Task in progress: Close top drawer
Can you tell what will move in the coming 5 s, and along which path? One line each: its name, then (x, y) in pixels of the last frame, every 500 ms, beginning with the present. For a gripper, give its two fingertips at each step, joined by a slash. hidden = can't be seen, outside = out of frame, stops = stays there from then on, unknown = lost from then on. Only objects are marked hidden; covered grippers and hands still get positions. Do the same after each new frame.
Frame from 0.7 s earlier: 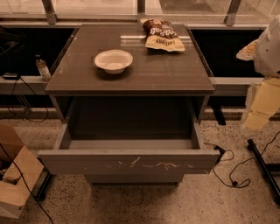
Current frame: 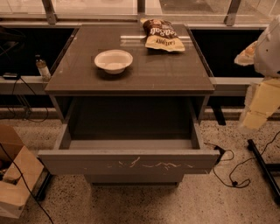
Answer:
gray drawer with scratched front: (130, 133) (130, 133) (130, 133) (130, 133) (130, 133) (130, 132) (130, 129) (130, 122) (131, 115) (131, 109) (131, 103)
robot gripper with yellow fingers: (235, 62)/(243, 130) (226, 97)/(231, 129) (219, 132)/(222, 143) (215, 155)/(217, 158) (202, 160)/(204, 164) (187, 164)/(189, 168) (181, 166)/(183, 170) (182, 161)/(183, 165) (182, 153)/(184, 157) (183, 142)/(184, 146) (183, 129)/(184, 133)

